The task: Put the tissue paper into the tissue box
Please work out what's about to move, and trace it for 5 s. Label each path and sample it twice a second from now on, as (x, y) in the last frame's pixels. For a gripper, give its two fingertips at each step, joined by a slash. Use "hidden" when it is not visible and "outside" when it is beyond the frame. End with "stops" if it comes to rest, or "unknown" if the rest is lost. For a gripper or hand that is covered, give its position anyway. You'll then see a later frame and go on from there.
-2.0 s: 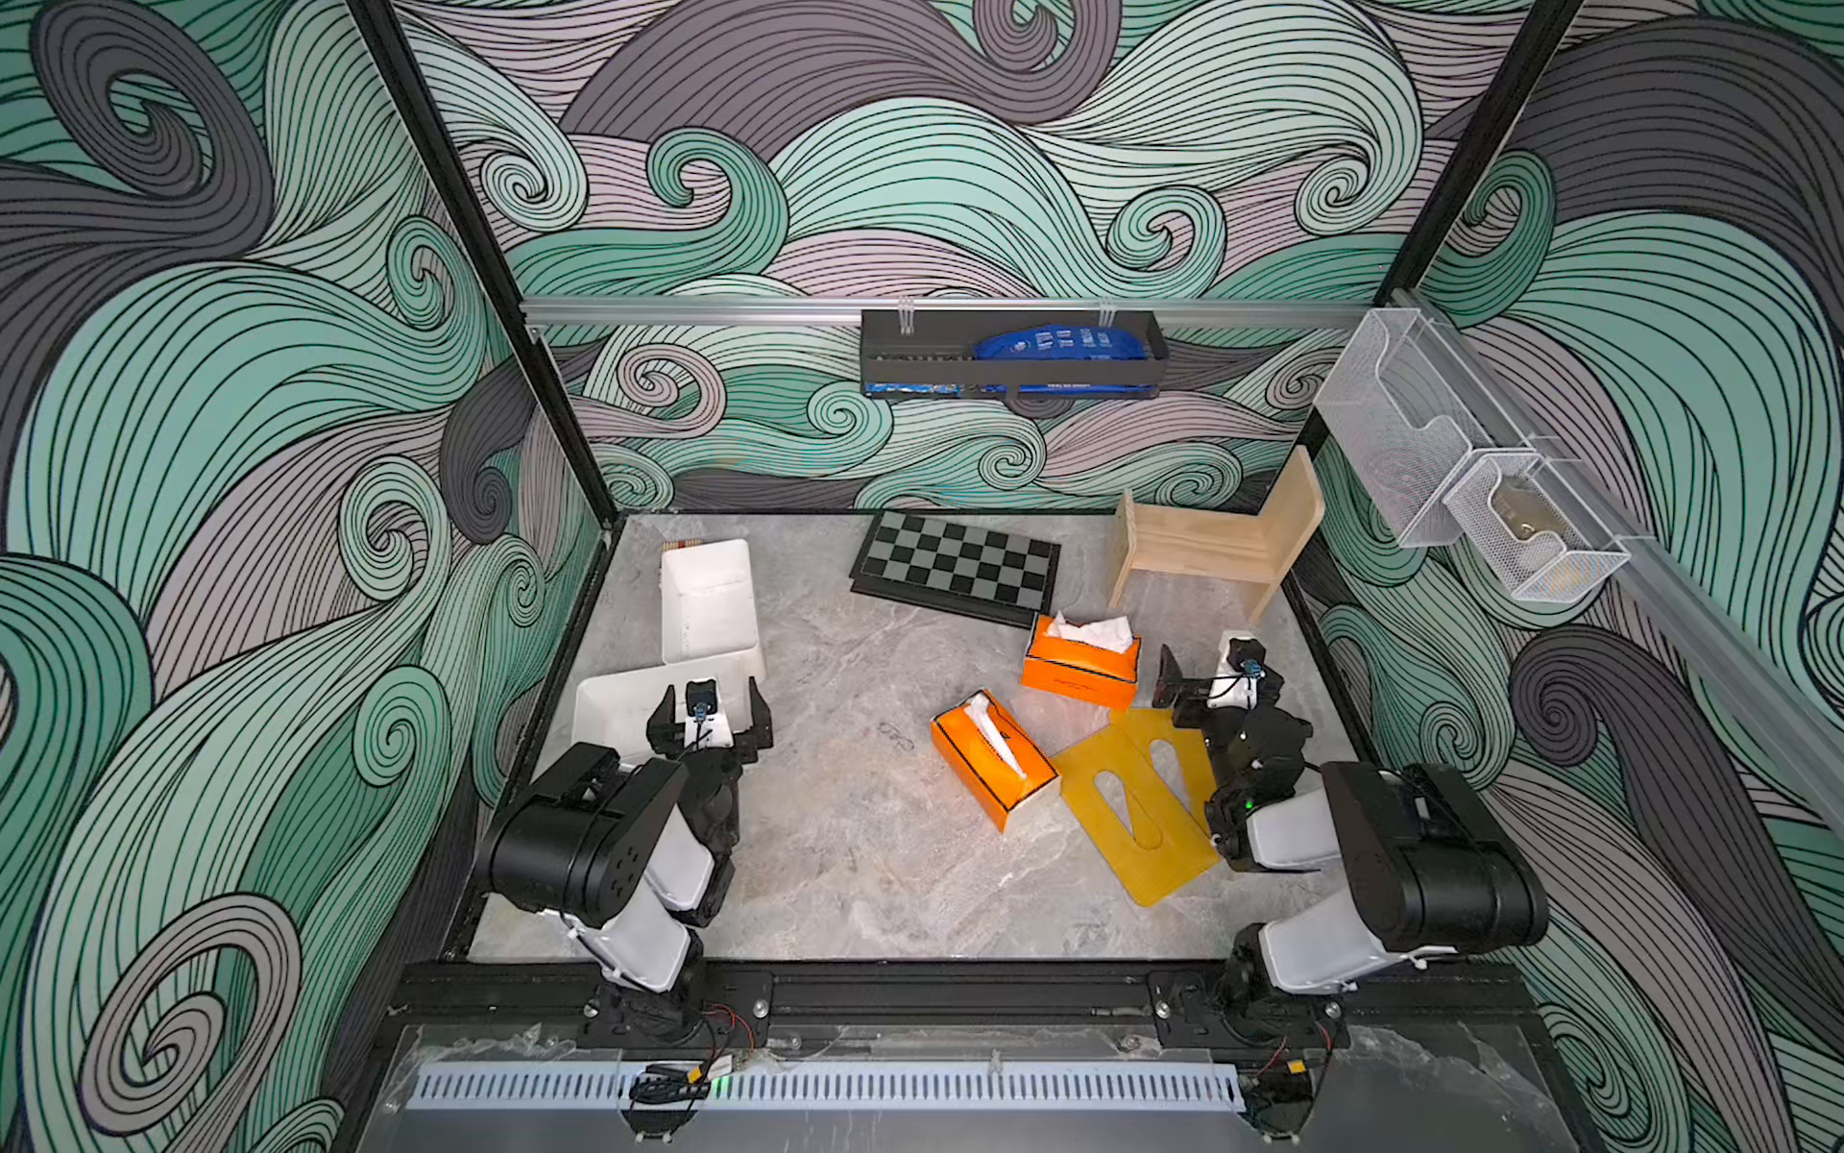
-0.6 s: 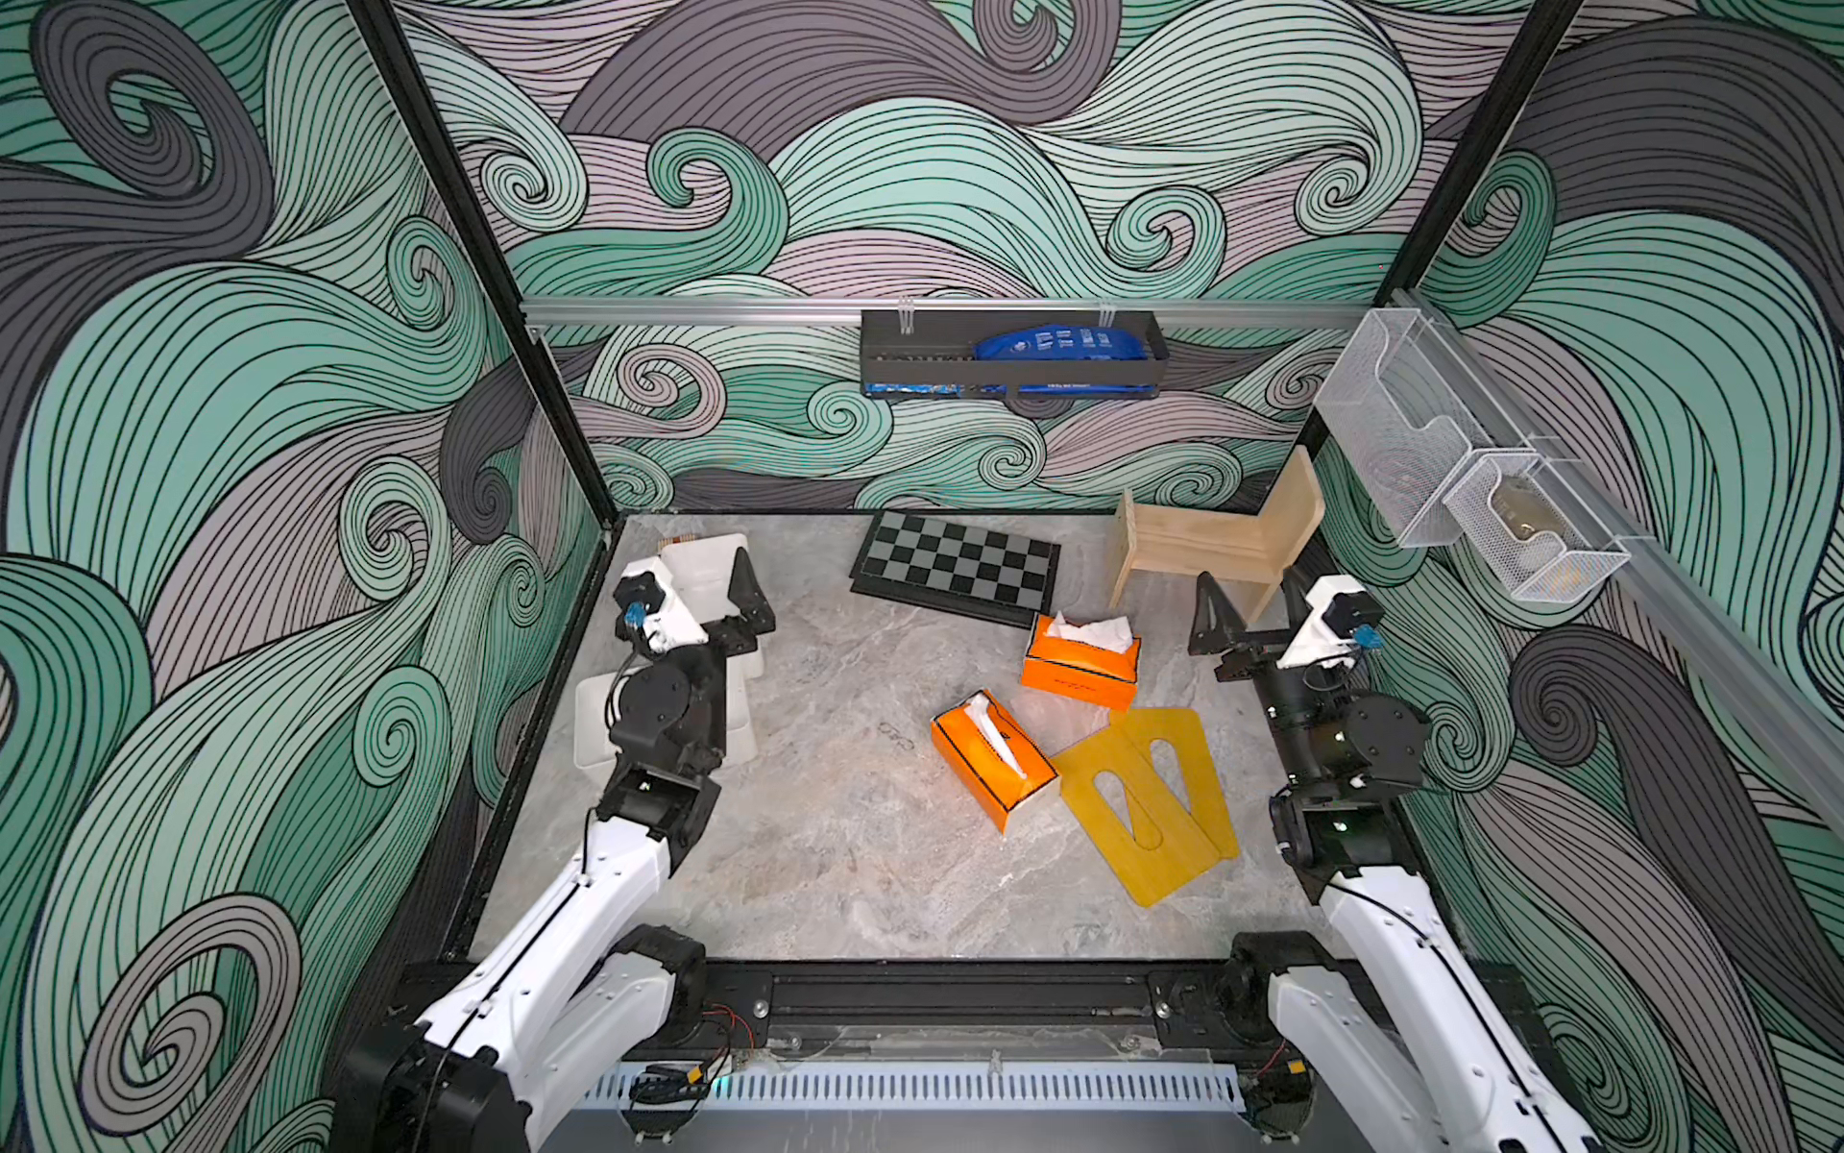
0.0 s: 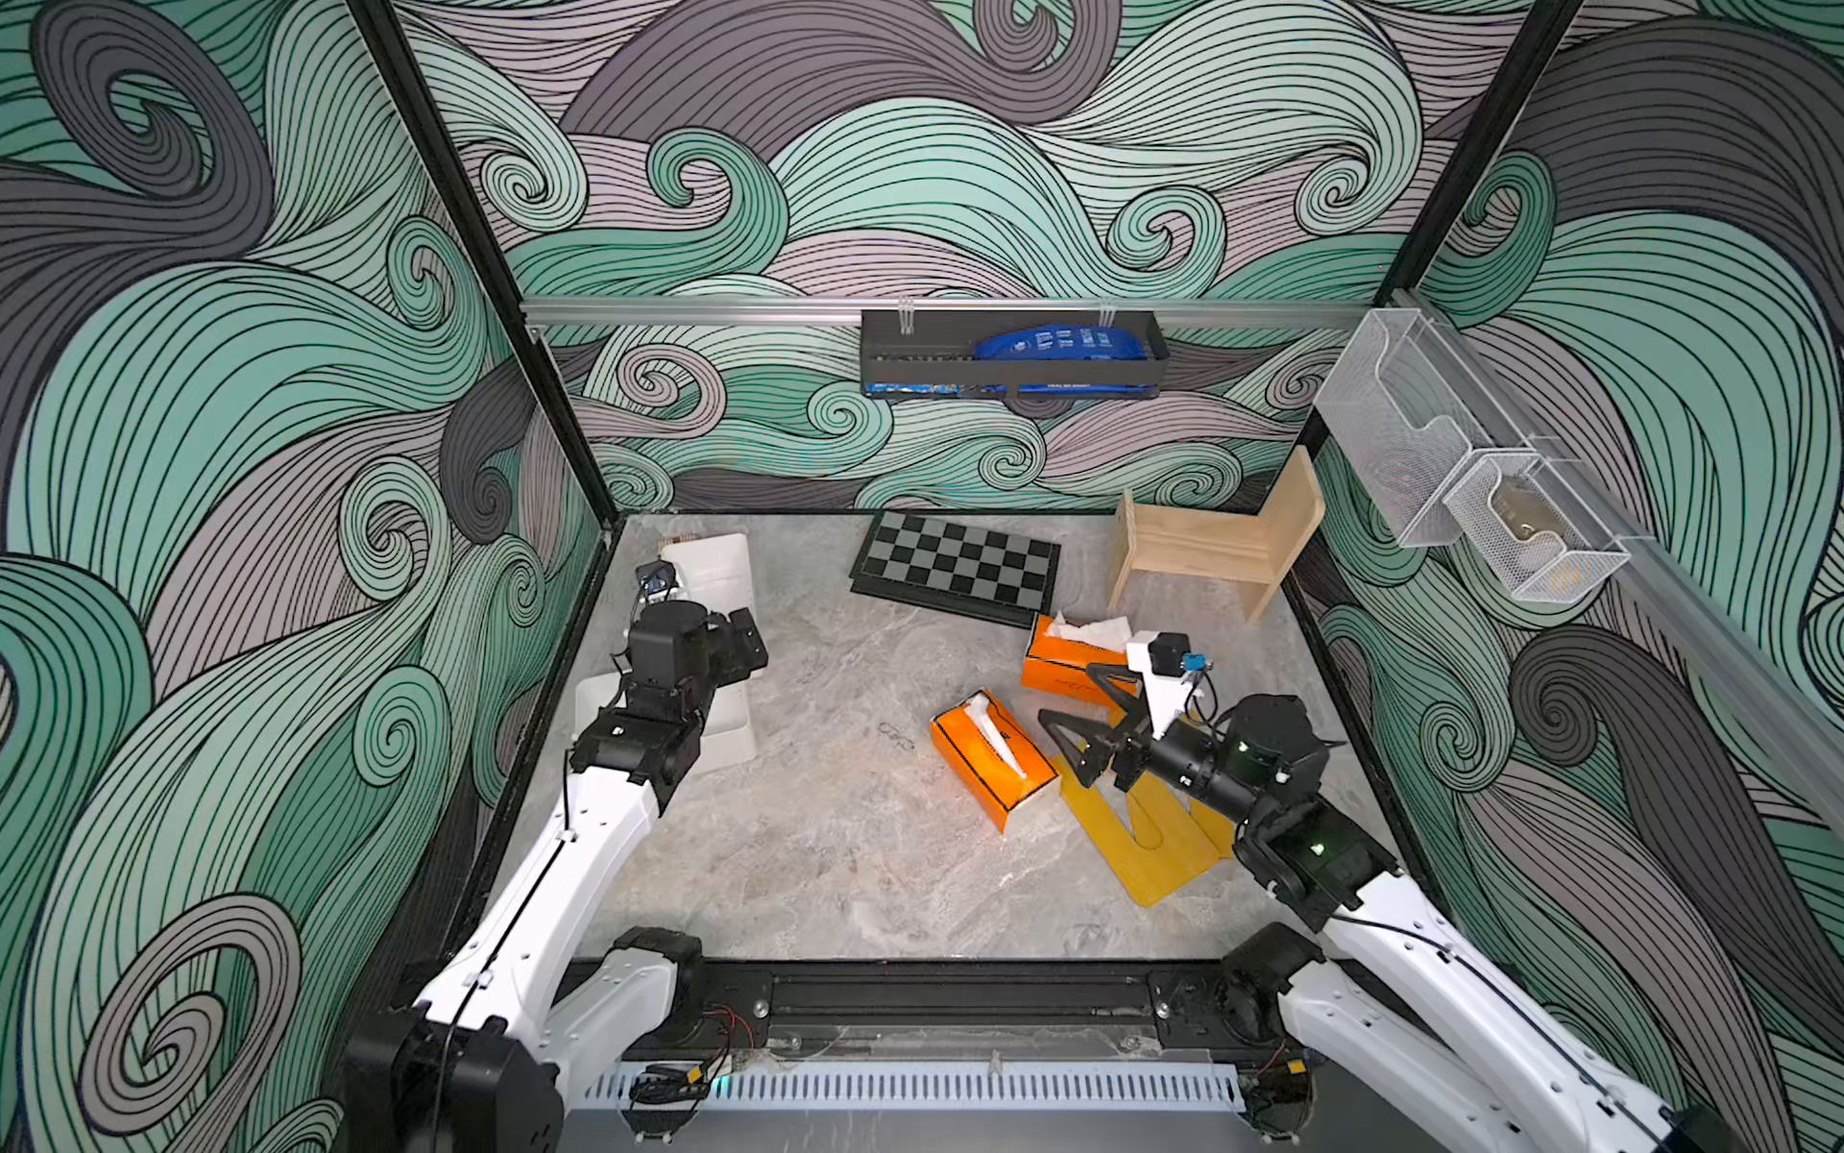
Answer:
white tissue box: (665, 715) (665, 715) (692, 718) (759, 725) (812, 741) (815, 770) stops
left gripper: (677, 614)/(749, 608) (715, 663)/(762, 658) (762, 703)/(795, 693) (823, 718)/(850, 709) (873, 793)/(902, 781) (873, 836)/(905, 822) (838, 741)/(916, 738) (797, 726)/(886, 731) (765, 715)/(861, 724) stops
right gripper: (1040, 712)/(1092, 669) (1019, 767)/(1063, 715) (1022, 770)/(1067, 720) (1020, 762)/(1071, 718) (997, 767)/(1046, 726) (985, 784)/(1034, 744) (977, 773)/(1026, 741) (975, 776)/(1024, 744) (973, 776)/(1022, 745) (971, 769)/(1020, 740) (971, 760)/(1020, 731)

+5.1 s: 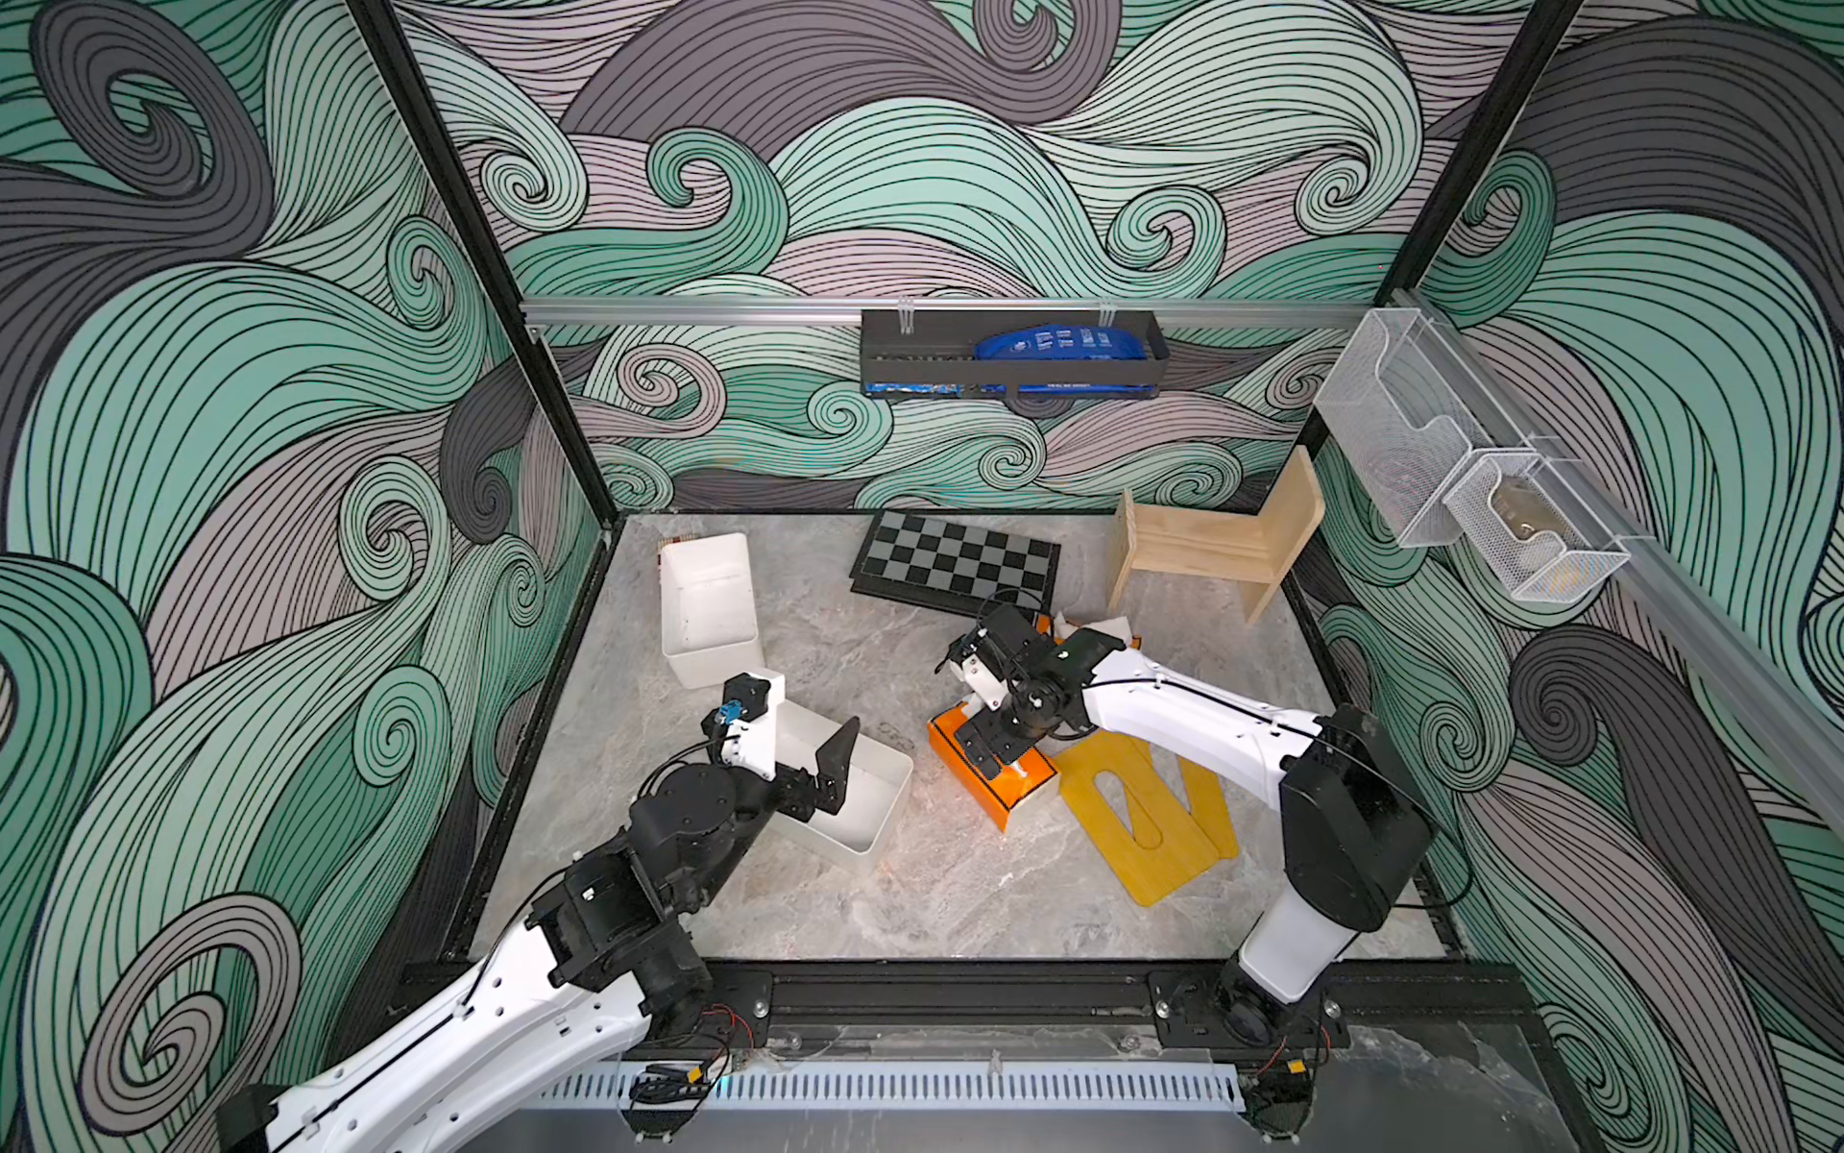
orange tissue pack: (994, 758) (994, 758) (995, 763) (997, 761) (997, 761) (995, 761) (994, 761) (992, 751) (959, 705) (864, 687) (845, 737)
left gripper: (761, 706)/(859, 718) (761, 706)/(859, 718) (761, 706)/(859, 718) (761, 706)/(859, 718) (761, 706)/(859, 718) (761, 706)/(859, 718) (761, 706)/(859, 718) (760, 706)/(858, 718) (751, 703)/(847, 717) (722, 692)/(808, 714) (699, 692)/(784, 710)
right gripper: (971, 758)/(1020, 729) (971, 764)/(1020, 735) (972, 777)/(1021, 748) (974, 774)/(1023, 745) (974, 782)/(1023, 753) (975, 787)/(1024, 757) (977, 793)/(1026, 761) (979, 784)/(1025, 752) (957, 743)/(1002, 711) (874, 724)/(914, 692) (849, 770)/(888, 735)

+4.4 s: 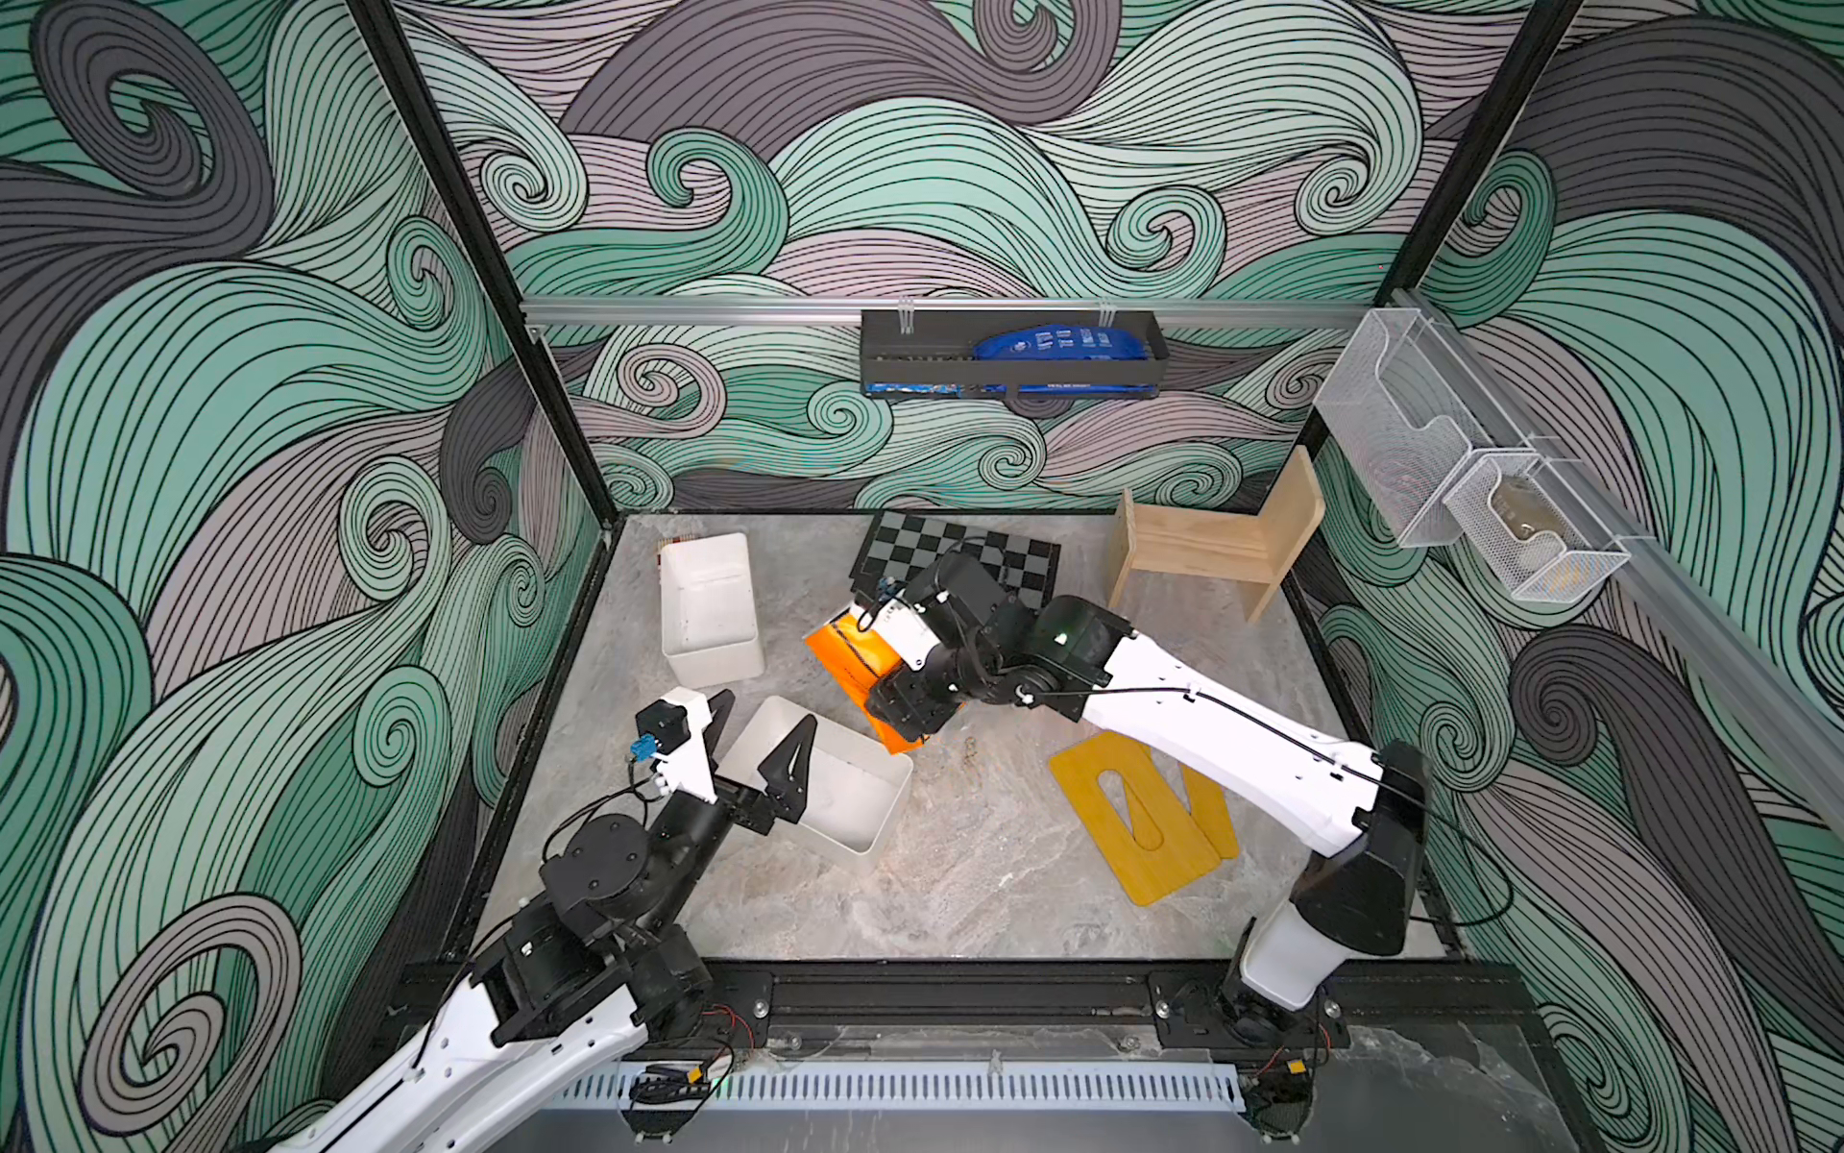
white tissue box: (821, 775) (821, 775) (821, 775) (822, 774) (824, 773) (824, 773) (824, 773) (824, 773) (826, 772) (846, 764) (899, 737)
orange tissue pack: (867, 677) (849, 727) (831, 777) (827, 788) (827, 789) (826, 787) (824, 784) (824, 784) (827, 783) (851, 772) (911, 743)
left gripper: (726, 692)/(812, 715) (704, 692)/(789, 711) (682, 692)/(765, 707) stops
right gripper: (879, 715)/(919, 683) (854, 761)/(893, 726) (829, 807)/(867, 770) (815, 812)/(853, 774) (803, 806)/(843, 769) (846, 816)/(863, 773) (914, 828)/(899, 776) (900, 794)/(895, 748) (891, 797)/(895, 771) (915, 772)/(927, 761) (968, 741)/(982, 734)

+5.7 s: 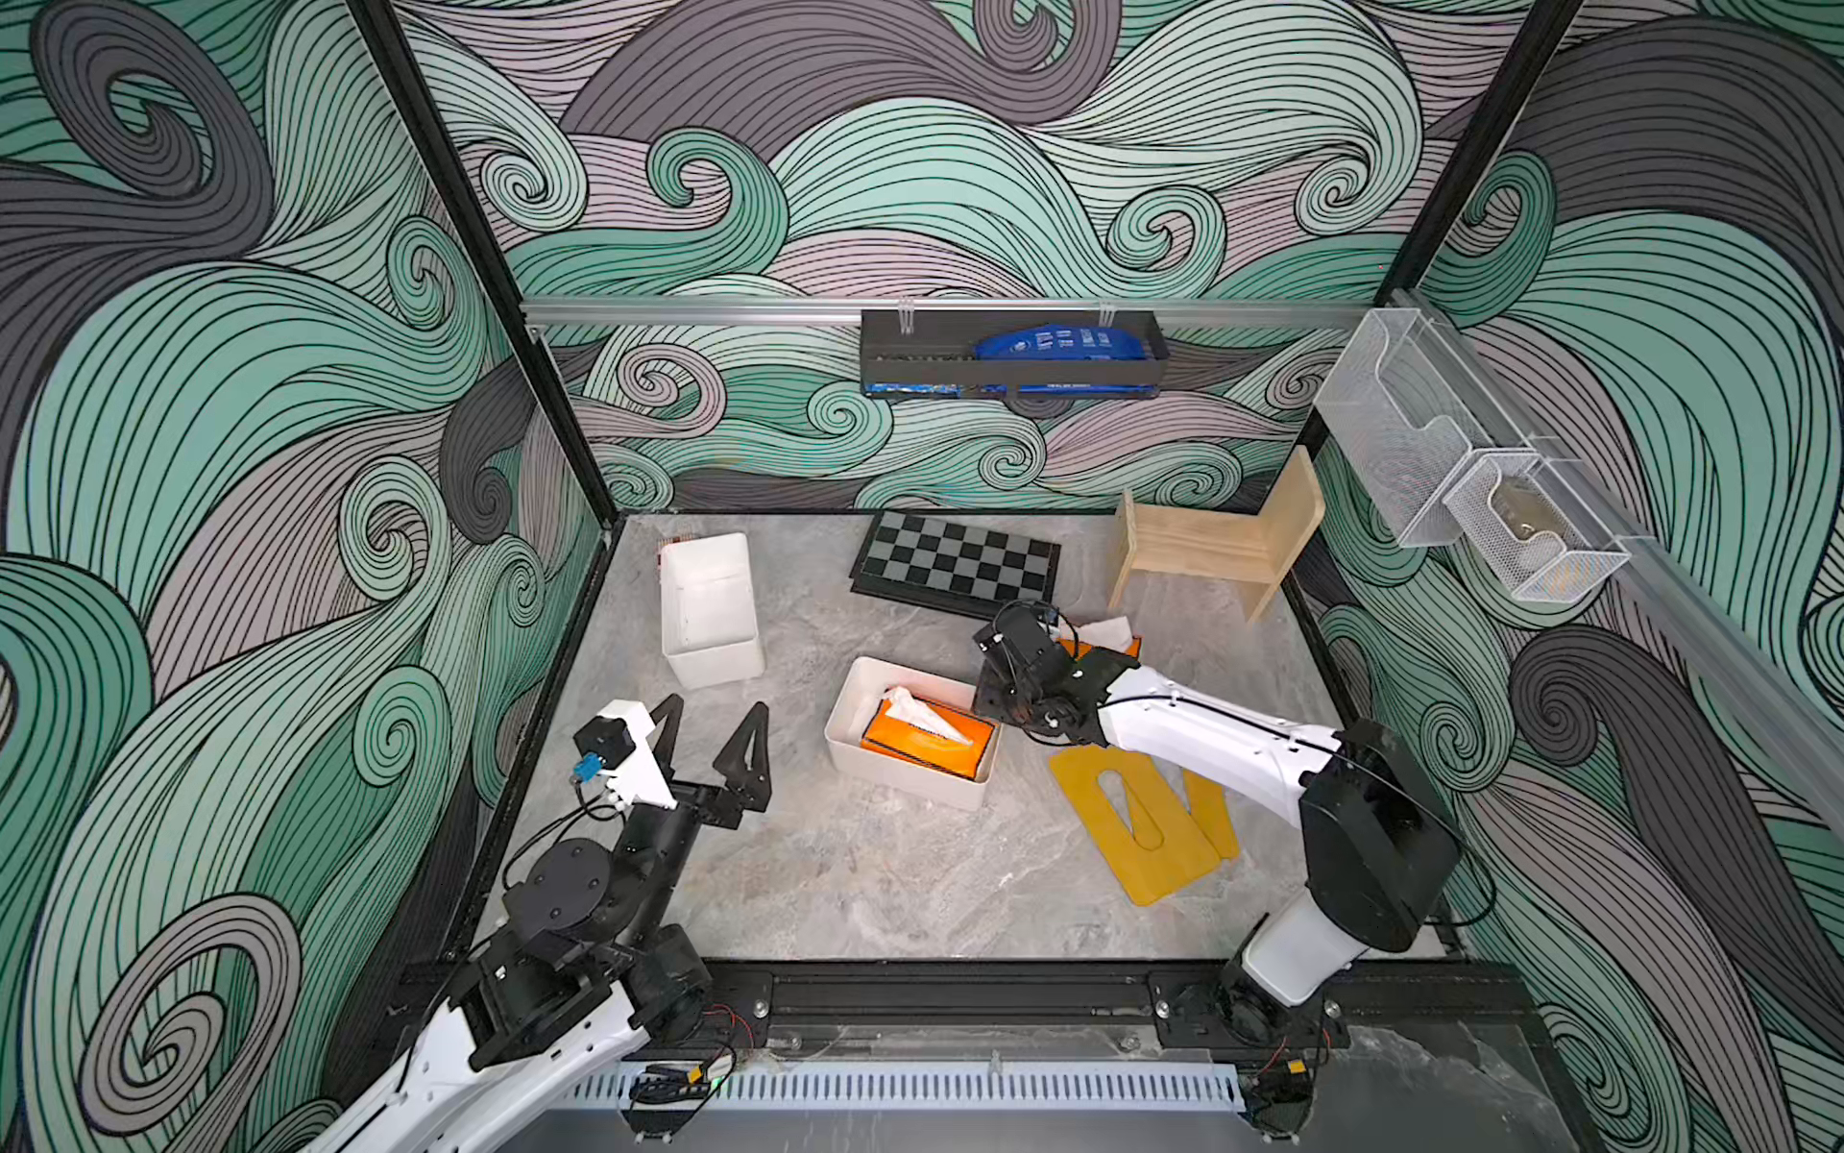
left gripper: (677, 692)/(764, 700) (677, 692)/(764, 700) (682, 693)/(768, 700) (696, 695)/(779, 700) (792, 698)/(856, 698) (804, 688)/(847, 687) (806, 684)/(847, 682) (805, 691)/(845, 688) stops
right gripper: (977, 712)/(1000, 715) (959, 683)/(994, 721) (962, 720)/(1004, 751) (967, 751)/(1010, 771) (951, 774)/(994, 792) (938, 764)/(981, 783) (951, 744)/(989, 760) (1050, 746)/(1064, 726) (1106, 756)/(1108, 717) (1096, 774)/(1101, 737) (1080, 792)/(1082, 754)

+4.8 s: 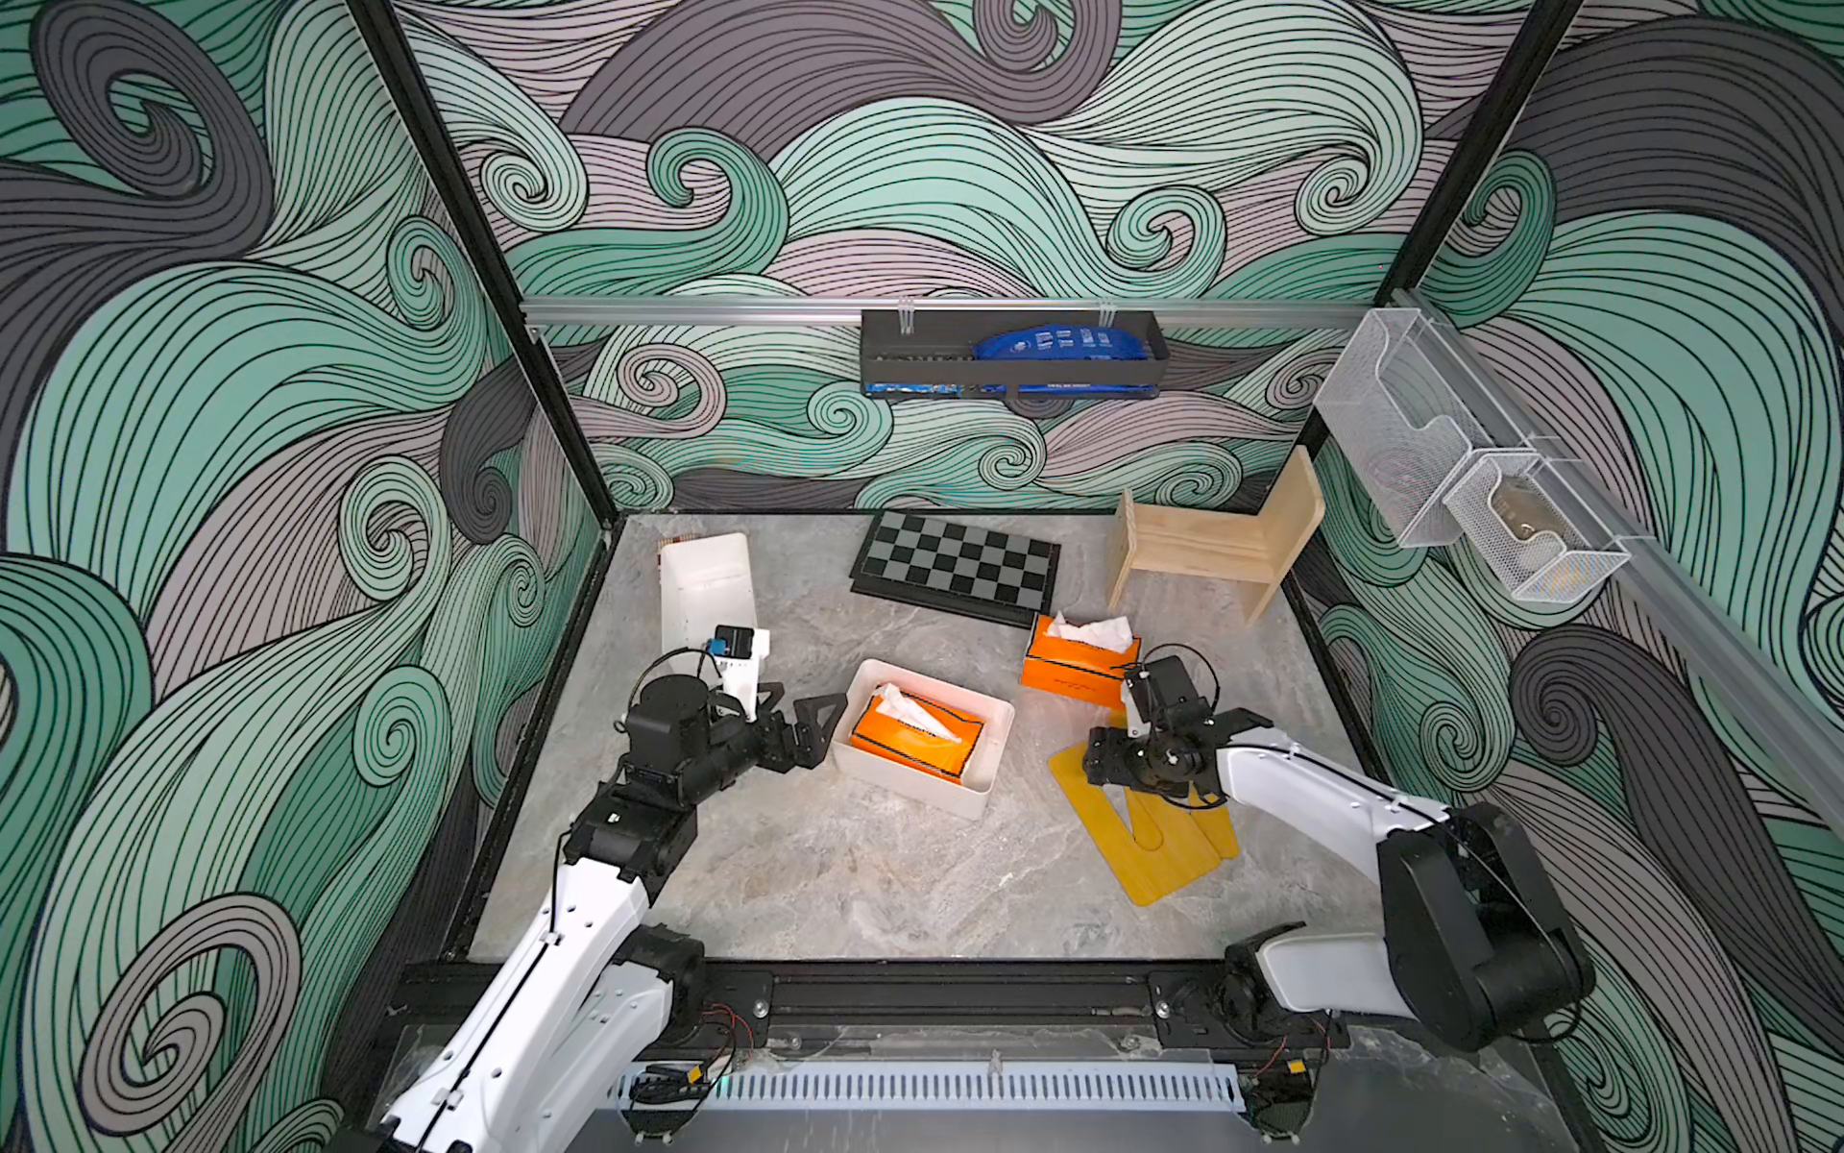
yellow slotted lid: (1132, 813) (1135, 813) (1122, 817) (1109, 822) (1091, 817) (1080, 819) (1080, 819) (1080, 819) (1080, 819) (1069, 819) (1060, 813)
right gripper: (1089, 781)/(1092, 744) (1066, 807)/(1066, 770) (1054, 807)/(1052, 770) (1043, 807)/(1037, 770) (1047, 799)/(1041, 759) (1054, 792)/(1049, 752) (1076, 802)/(1072, 762) (1080, 808)/(1074, 768) (1080, 813)/(1072, 773) (1063, 813)/(1055, 773) (1063, 810)/(1052, 770)

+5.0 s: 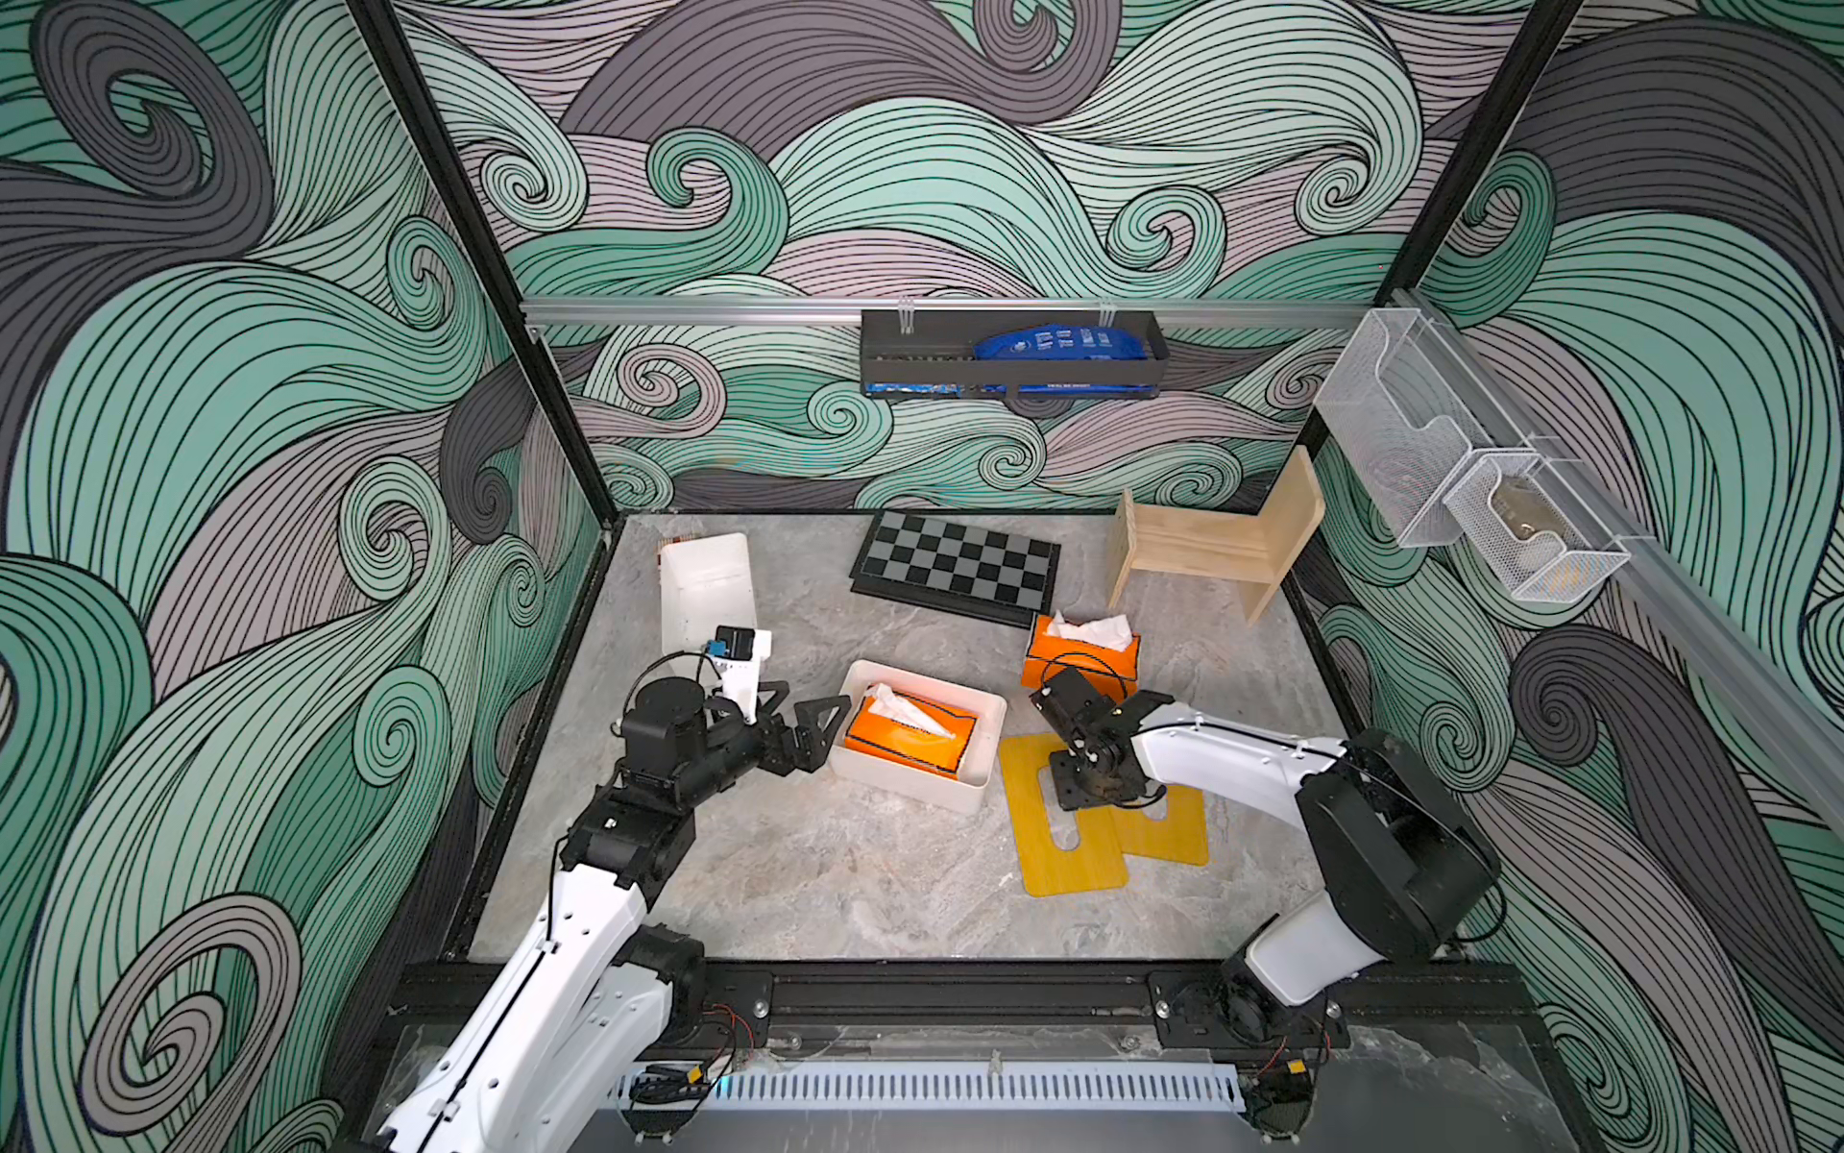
yellow slotted lid: (1060, 813) (1063, 811) (1066, 797) (1066, 770) (1064, 751) (1054, 761) (1043, 764) (1037, 764) (936, 663) (925, 657) (922, 654)
left gripper: (807, 700)/(850, 698) (807, 700)/(850, 698) (830, 692)/(873, 695) (887, 669)/(931, 688) (944, 653)/(984, 686) (995, 665)/(1020, 698) (1003, 689)/(1023, 712) (994, 703)/(1003, 715) (873, 634)/(879, 643) stops
right gripper: (1063, 810)/(1052, 770) (1068, 809)/(1058, 768) (1078, 800)/(1066, 759) (1088, 781)/(1072, 741) (1093, 769)/(1075, 728) (1083, 779)/(1060, 735) (1075, 784)/(1049, 741) (1060, 773)/(1037, 724) (1066, 738)/(1029, 677) (1086, 732)/(1049, 689) (1075, 724)/(1040, 683)

